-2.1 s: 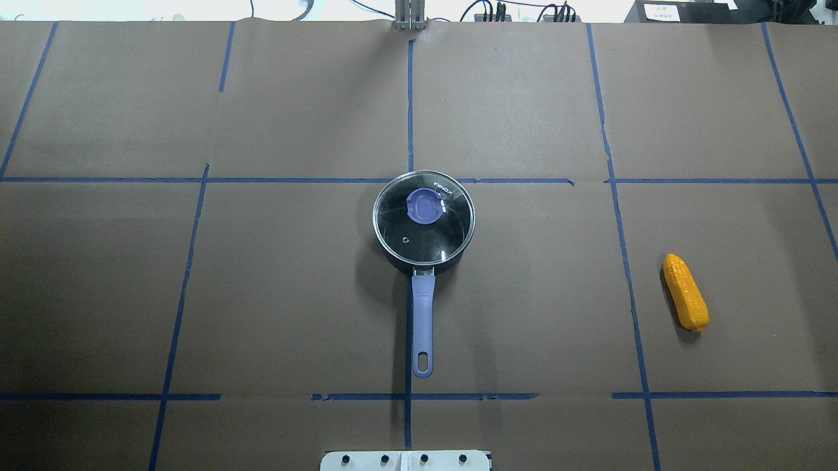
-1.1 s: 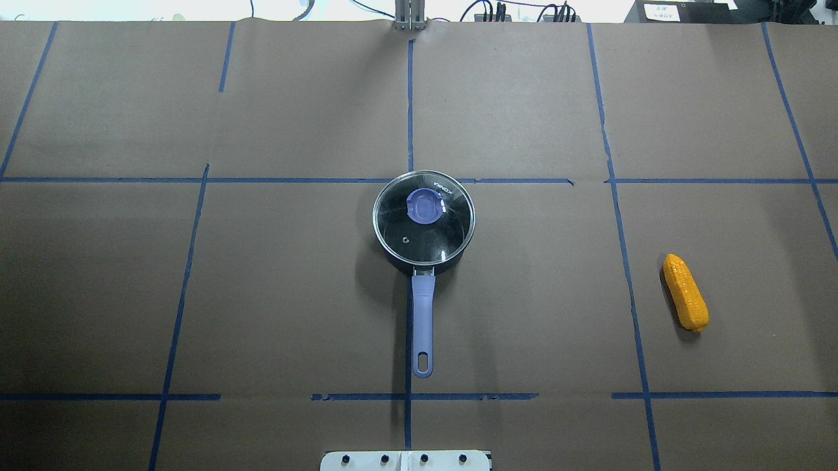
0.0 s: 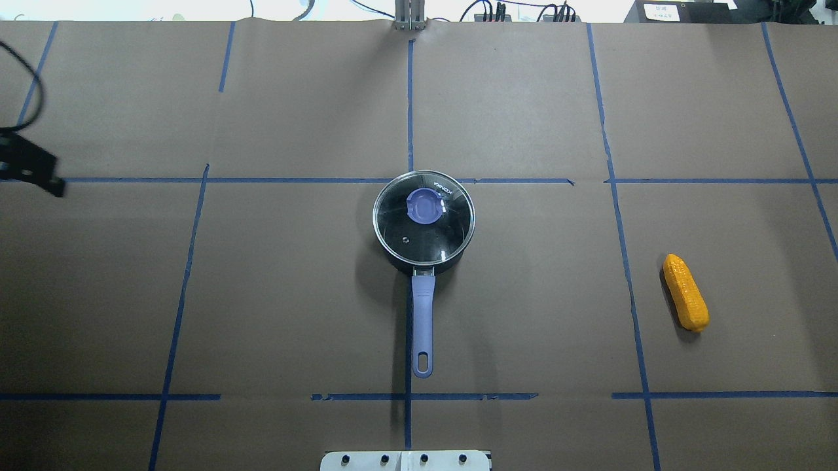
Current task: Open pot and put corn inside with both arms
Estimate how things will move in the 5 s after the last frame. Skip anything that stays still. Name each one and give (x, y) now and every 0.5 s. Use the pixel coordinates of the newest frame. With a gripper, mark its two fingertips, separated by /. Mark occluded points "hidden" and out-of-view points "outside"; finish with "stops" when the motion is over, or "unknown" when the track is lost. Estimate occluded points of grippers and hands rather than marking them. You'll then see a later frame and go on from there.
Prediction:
glass lid with blue knob: (423, 218) (423, 218) (423, 218) (423, 218) (423, 218) (423, 218) (423, 218) (426, 220) (427, 219) (414, 217) (326, 212)
robot's left gripper: outside/(63, 192) (194, 225)/(260, 220) (316, 210)/(377, 202) (380, 208)/(436, 199) (390, 212)/(444, 203) (398, 213)/(451, 205) (405, 214)/(456, 205) (405, 216)/(451, 208) (412, 214)/(446, 209) (380, 210)/(415, 204) (301, 203)/(336, 199)

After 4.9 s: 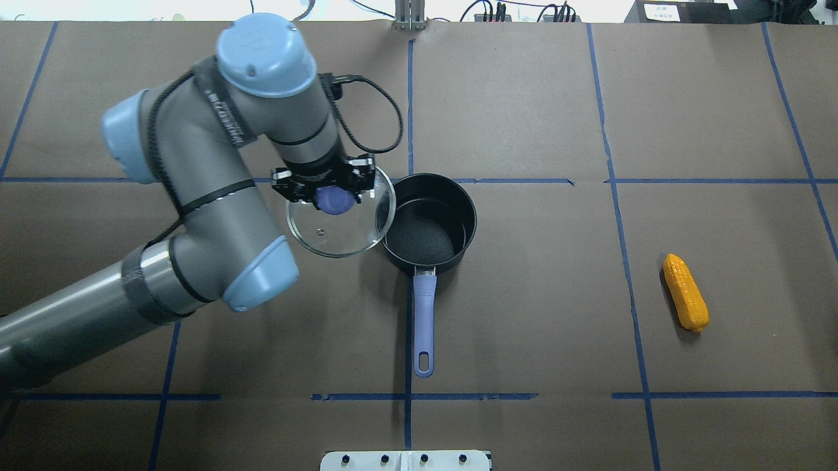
glass lid with blue knob: (340, 209) (292, 218) (273, 228) (259, 236) (255, 240) (250, 245) stops
robot's left gripper: (324, 205)/(358, 199) (270, 213)/(304, 210) (255, 224)/(287, 221) (242, 232)/(274, 229) (236, 236)/(268, 233) (231, 242)/(263, 238) (220, 241)/(270, 237) (222, 240)/(273, 235) (211, 230)/(265, 222) (209, 225)/(263, 216) (207, 220)/(261, 211)
robot's right gripper: outside outside outside (831, 163)/outside (774, 177)/(821, 186) (723, 179)/(771, 189) (696, 185)/(745, 194) (669, 218)/(717, 223) (662, 269)/(710, 271) (666, 290)/(715, 291) (671, 293)/(708, 293)

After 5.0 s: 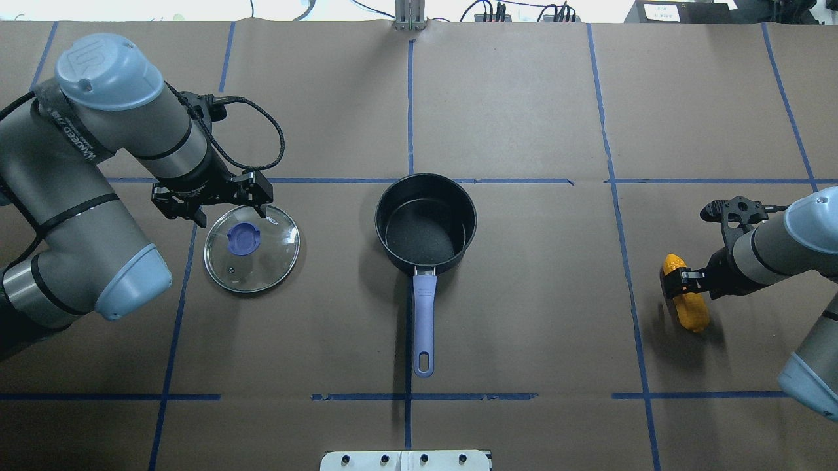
yellow corn cob: (686, 293) (680, 282) (654, 250) (554, 230) (460, 213) (440, 222) (431, 230) (432, 233) stops
robot's left gripper: (207, 220)/(261, 211) (200, 211)/(255, 202) (157, 201)/(213, 198) (82, 187)/(137, 192) (49, 175)/(105, 184) (45, 178)/(99, 187) (32, 175)/(87, 184) outside/(46, 184) outside outside outside
robot's right gripper: (670, 293)/(708, 293) (675, 284)/(694, 284) (645, 248)/(665, 249) (534, 205)/(556, 207) (447, 202)/(468, 206) (425, 207)/(446, 210) (413, 204)/(459, 213) (437, 192)/(490, 202) (550, 159)/(603, 161) (680, 138)/(734, 134) (800, 133)/outside

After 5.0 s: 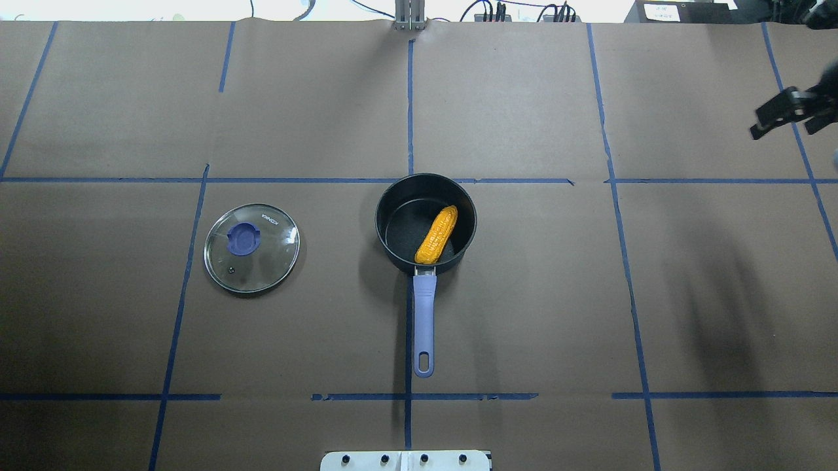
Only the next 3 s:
robot's right gripper: (799, 133)/outside outside outside outside stops

